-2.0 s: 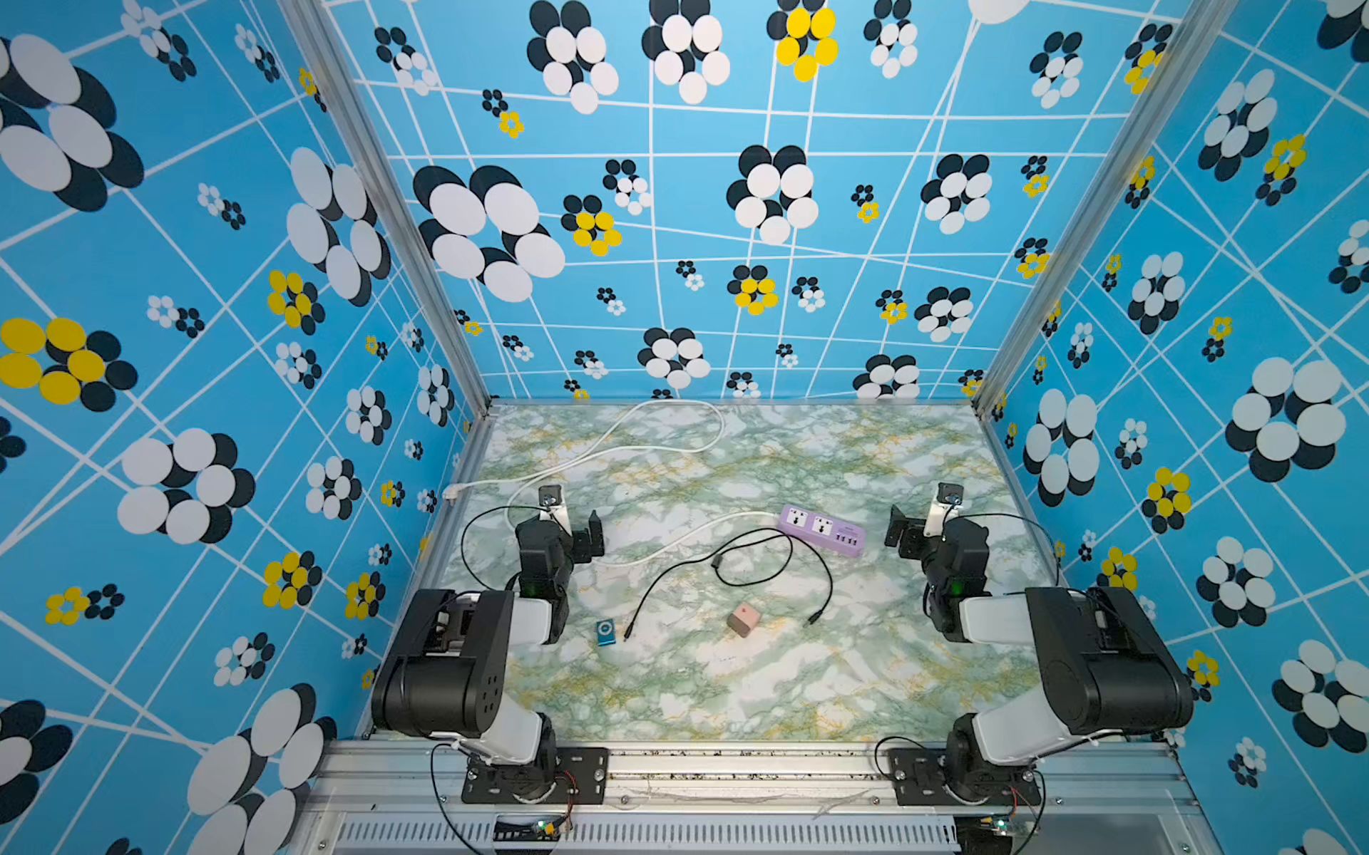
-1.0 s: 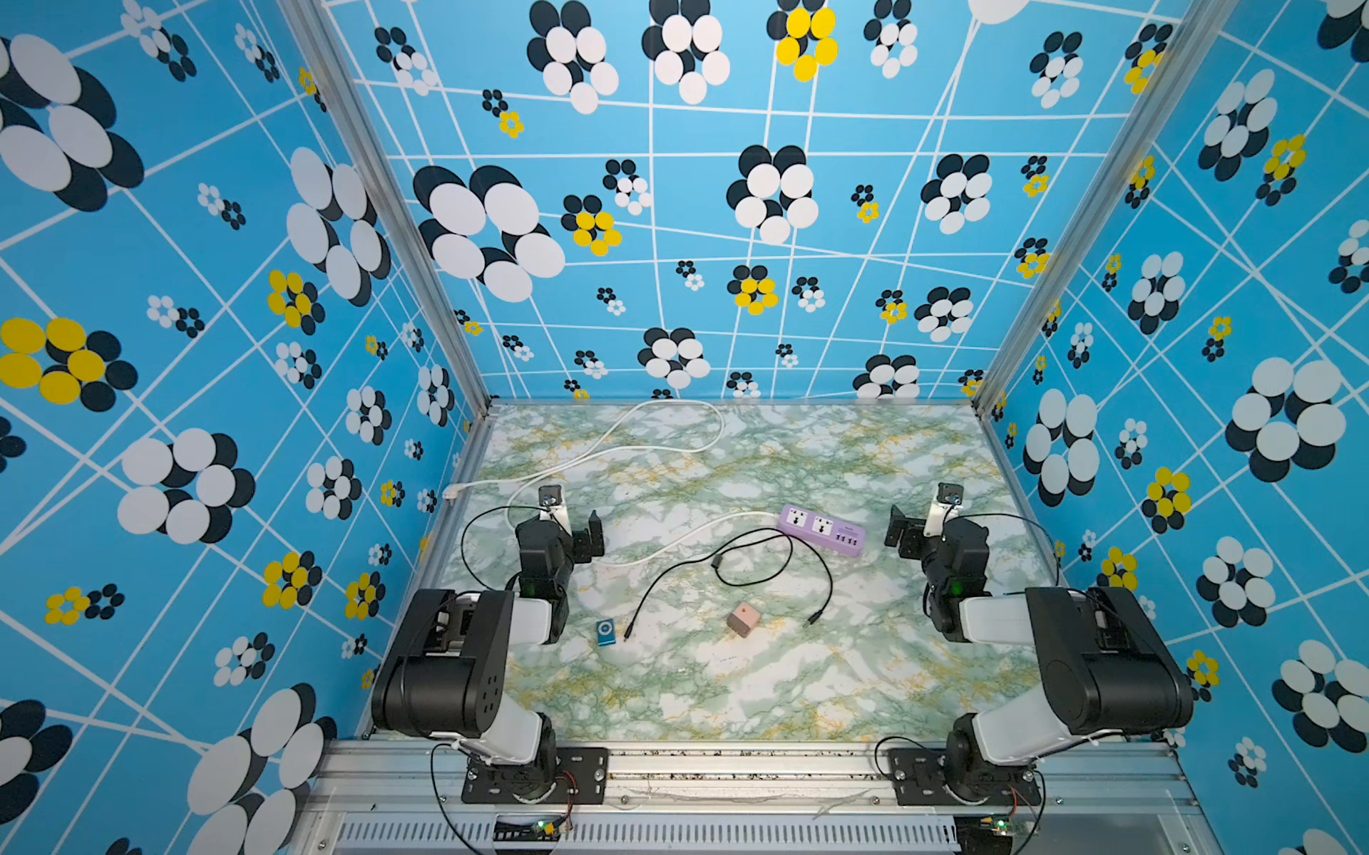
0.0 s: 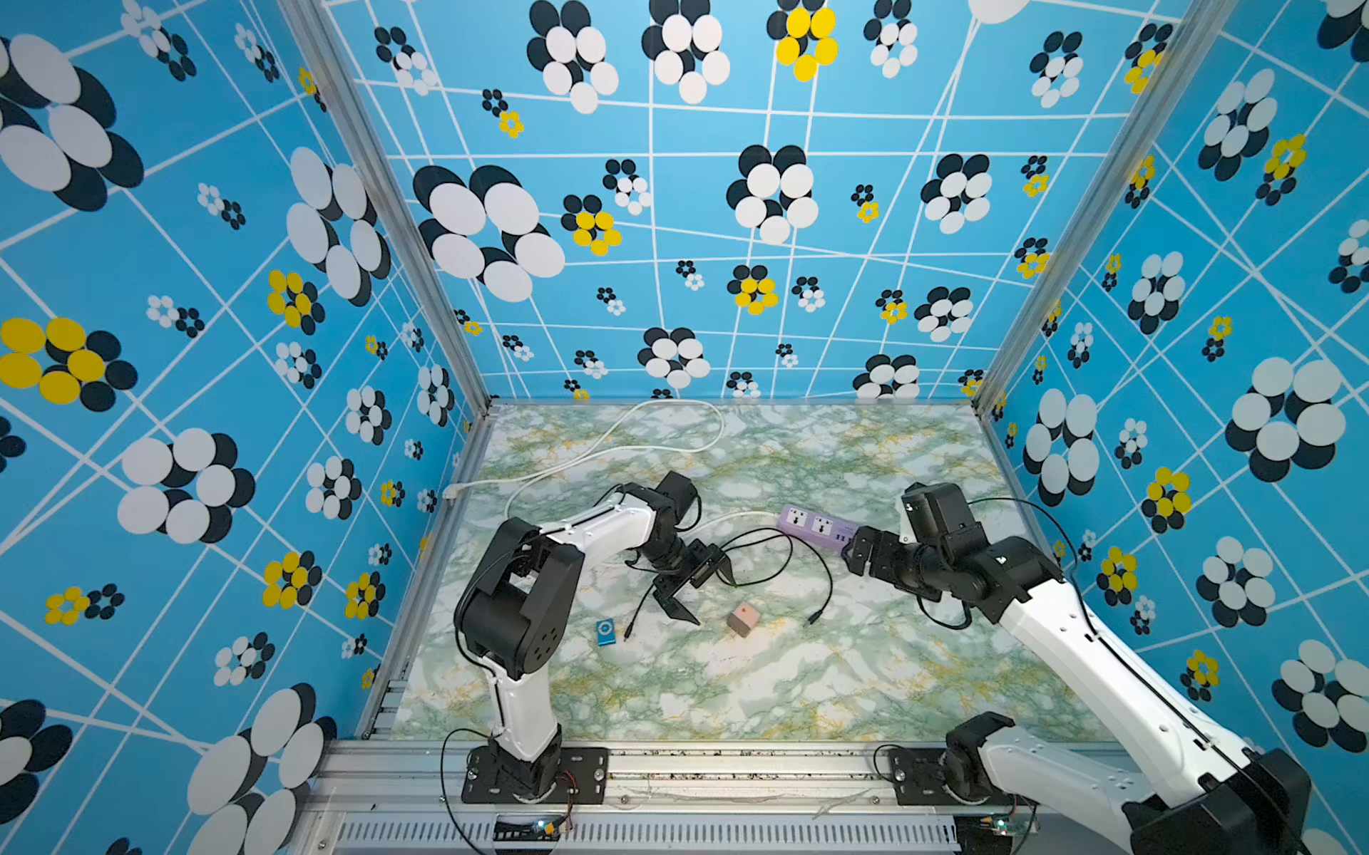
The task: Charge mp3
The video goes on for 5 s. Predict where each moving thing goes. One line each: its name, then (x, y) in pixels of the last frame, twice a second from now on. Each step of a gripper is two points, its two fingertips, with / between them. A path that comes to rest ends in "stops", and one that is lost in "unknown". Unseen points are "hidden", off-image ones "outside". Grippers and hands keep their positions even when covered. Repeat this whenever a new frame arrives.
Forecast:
pink charger plug: (742, 620) (742, 620) (742, 620) (742, 621) (744, 619) (749, 606) (783, 531) (789, 545) (789, 539) stops
robot's left gripper: (700, 616)/(732, 580) (714, 617)/(746, 582) (725, 624)/(755, 595) (723, 619)/(750, 598) (727, 619)/(747, 604) (732, 602)/(753, 588) (766, 528)/(785, 511) (768, 539)/(787, 522) (767, 545)/(791, 519) (762, 541)/(782, 516) (762, 535)/(781, 511)
robot's right gripper: (844, 553)/(895, 571) (853, 556)/(904, 575) (855, 561)/(907, 581) (861, 559)/(912, 578) (863, 562)/(913, 582) (830, 583)/(871, 603) (786, 563)/(818, 566) (773, 543)/(795, 542) (775, 539)/(783, 538) stops

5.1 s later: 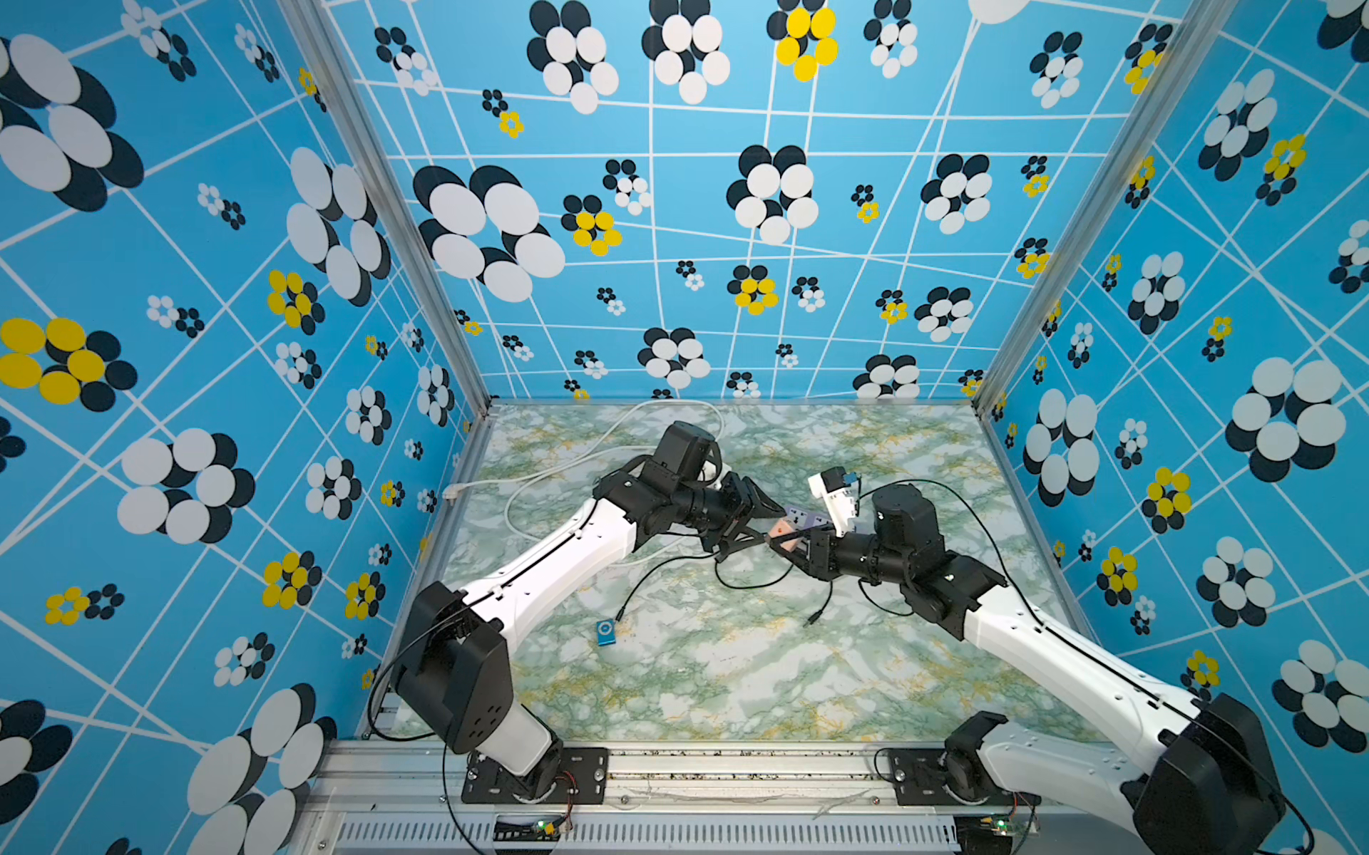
pink charger plug: (781, 532) (781, 537) (781, 537) (781, 540) (723, 551) (704, 560) (688, 566) (679, 569) (675, 571) (677, 567) (703, 535)
black USB cable: (742, 566) (742, 566) (742, 566) (742, 566) (742, 566) (742, 566) (742, 566) (742, 566) (742, 566) (744, 558) (748, 517)
robot's left gripper: (764, 534)/(783, 510) (769, 536)/(783, 516) (769, 538)/(783, 517) (768, 540)/(783, 519) (705, 553)/(718, 536) (690, 555)/(704, 540) (674, 560)/(689, 545) (666, 565)/(680, 549) (663, 568)/(677, 552) (659, 568)/(673, 553) (694, 529)/(707, 518)
robot's right gripper: (772, 543)/(779, 541) (771, 544)/(778, 542) (770, 545)/(778, 543) (769, 547)/(777, 545) (839, 574)/(861, 598) (831, 595)/(842, 619) (814, 590)/(825, 608) (818, 603)/(829, 618) (813, 607)/(821, 617) (815, 611)/(816, 613) (815, 427)/(817, 428)

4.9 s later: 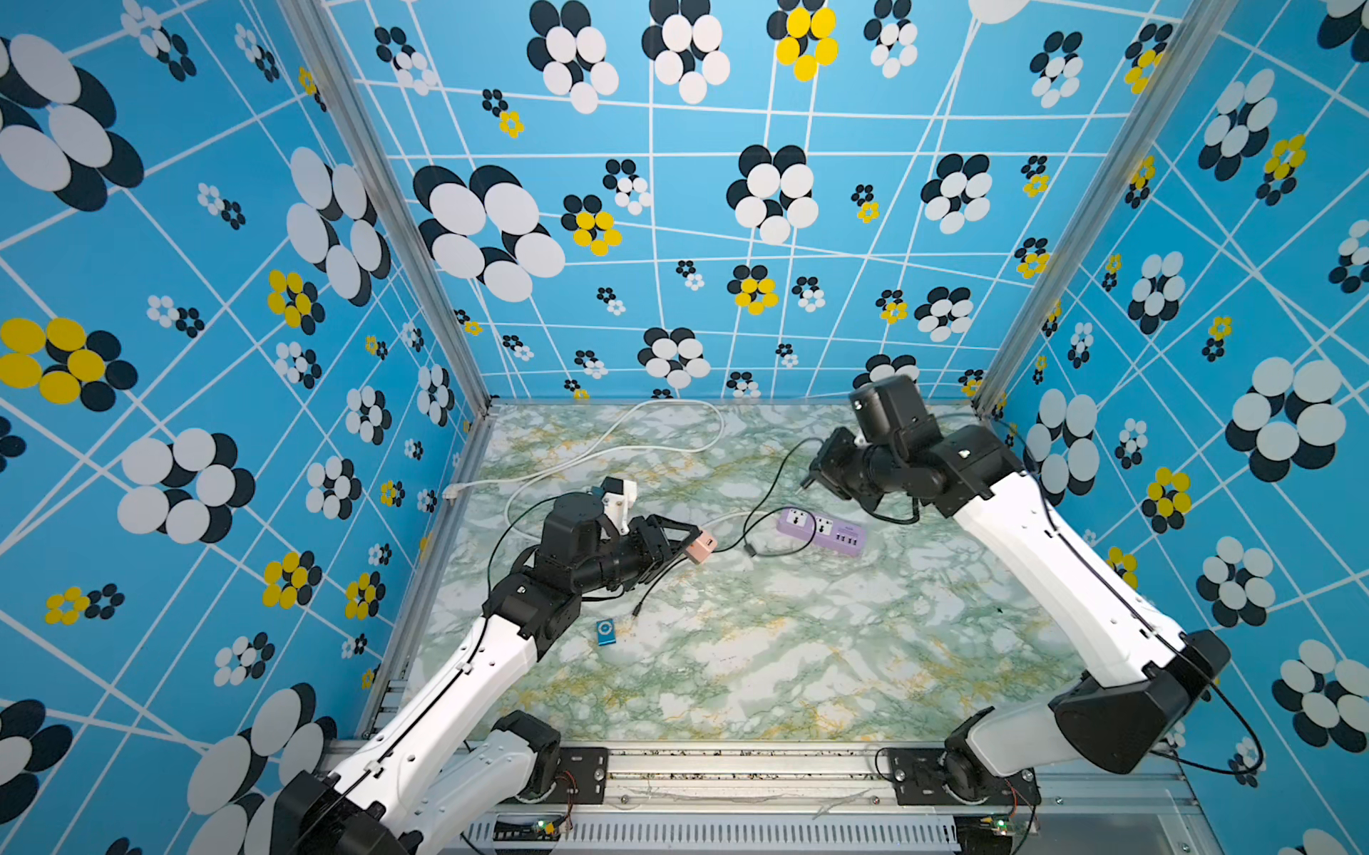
pink charger plug: (699, 545) (719, 496) (717, 481) (715, 477) (714, 479) (713, 483) hidden hidden hidden hidden hidden
black USB cable: (749, 526) (744, 483) (728, 481) (720, 481) (717, 483) (715, 485) (714, 489) stops
robot's left gripper: (685, 543)/(697, 530) (700, 494)/(711, 482) (697, 485)/(705, 469) (704, 482)/(710, 465) (702, 482)/(708, 464) (700, 484)/(707, 466) (697, 487)/(704, 469) stops
robot's right gripper: (814, 473)/(815, 474) (790, 439)/(792, 440) (767, 432)/(769, 433) (745, 432)/(747, 433) (738, 437)/(741, 437) (733, 442)/(736, 442) (730, 449)/(732, 449) (728, 452)/(731, 453) (728, 455)/(730, 455) (721, 460)/(723, 460) (719, 471)/(721, 471)

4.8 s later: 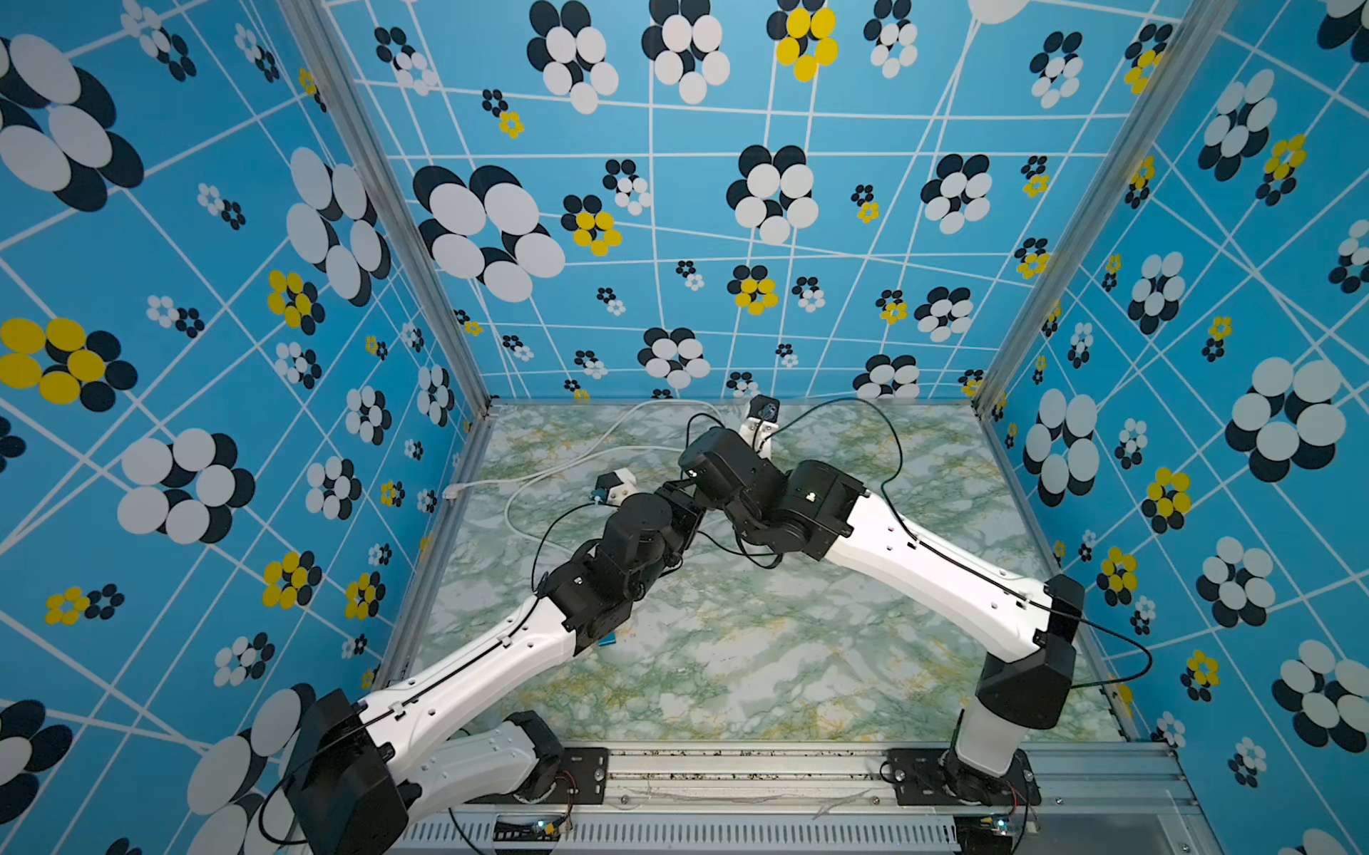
pink charger plug: hidden hidden hidden (734, 498) (743, 496) (748, 495) (751, 495) (756, 494) (764, 489) (764, 503) (765, 508)
black USB cable: (714, 496) (717, 496) (721, 495) (729, 496) (736, 494) (740, 494) (743, 495) (747, 494) (753, 489) (760, 500) (762, 504)
robot's left gripper: (695, 496)/(703, 476) (690, 495)/(698, 475) (701, 489)/(703, 467) (722, 503)/(726, 481) (732, 501)/(736, 480) (741, 500)/(745, 479) (743, 499)/(747, 477) (745, 500)/(749, 479) (752, 491)/(759, 471) (750, 504)/(761, 487) (753, 505)/(765, 489)
robot's right gripper: (722, 468)/(724, 469) (716, 466)/(719, 468) (732, 464)/(771, 468) (748, 476)/(779, 466) (741, 506)/(773, 493) (754, 502)/(775, 492) (752, 500)/(769, 491) (752, 497)/(762, 490) (757, 501)/(776, 487) (761, 501)/(777, 490) (762, 507)/(774, 499)

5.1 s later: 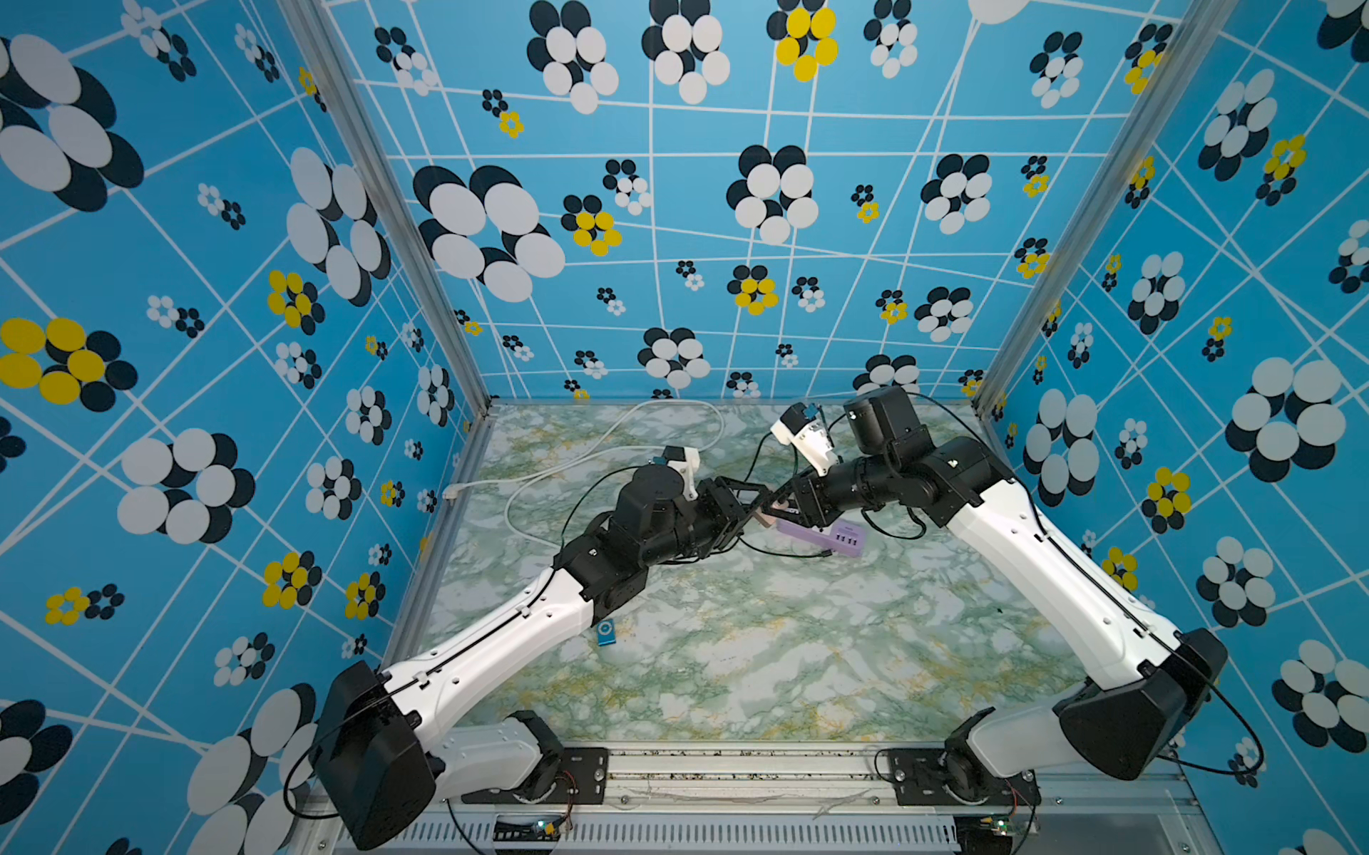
pink charger plug: (766, 509) (784, 507) (819, 504) (826, 504) (826, 506) (826, 508) (826, 512) (827, 515) (828, 517) (828, 519) hidden
robot's left gripper: (754, 506)/(766, 490) (735, 514)/(760, 480) (672, 539)/(704, 510) (662, 535)/(694, 510) (661, 536)/(693, 511) (658, 534)/(690, 509) (658, 534)/(690, 508) (657, 537)/(689, 510) (654, 538)/(687, 511) (640, 531)/(670, 500) (636, 545)/(665, 512)
robot's right gripper: (763, 507)/(774, 499) (776, 505)/(784, 497) (815, 511)/(820, 501) (824, 510)/(829, 501) (820, 511)/(825, 503) (821, 513)/(825, 504) (822, 514)/(827, 505) (830, 521)/(834, 512) (828, 522)/(836, 507) (840, 494)/(878, 469) (820, 618)/(842, 597)

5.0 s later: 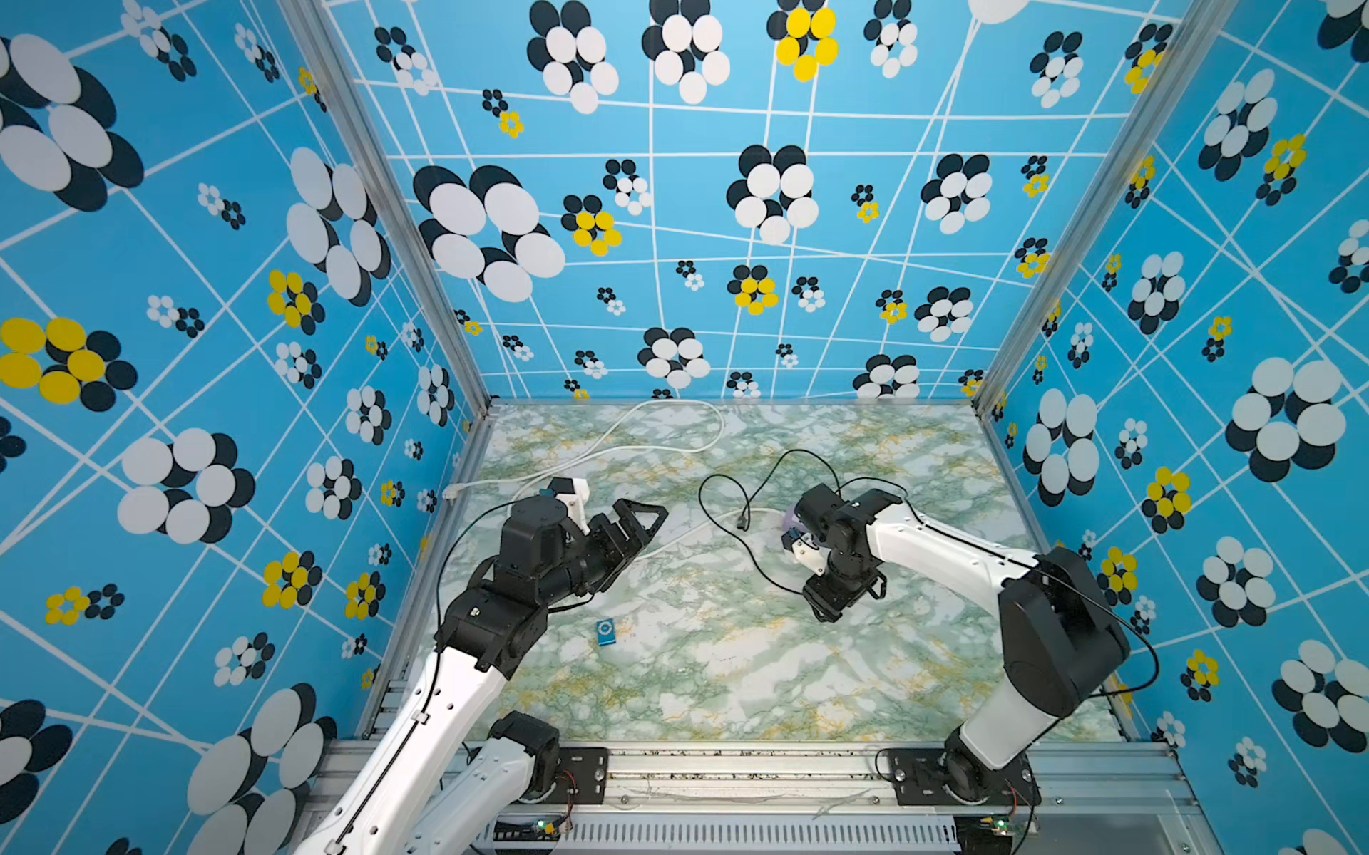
black USB cable: (766, 515) (764, 513) (767, 504) (785, 473) (781, 471) (780, 476) (782, 480) stops
robot's left gripper: (636, 545)/(665, 512) (621, 569)/(650, 535) (617, 572)/(647, 538) (632, 559)/(658, 525) (629, 568)/(645, 521) (610, 608)/(635, 557) (577, 645)/(604, 589) (581, 635)/(617, 600) (588, 633)/(624, 613) stops
robot's right gripper: (820, 618)/(842, 597) (815, 611)/(831, 591) (830, 596)/(831, 595) (790, 515)/(791, 515) (761, 475)/(762, 475) (762, 479)/(763, 479) (765, 487)/(766, 487) (767, 489)/(767, 488) (765, 494)/(765, 494) stops

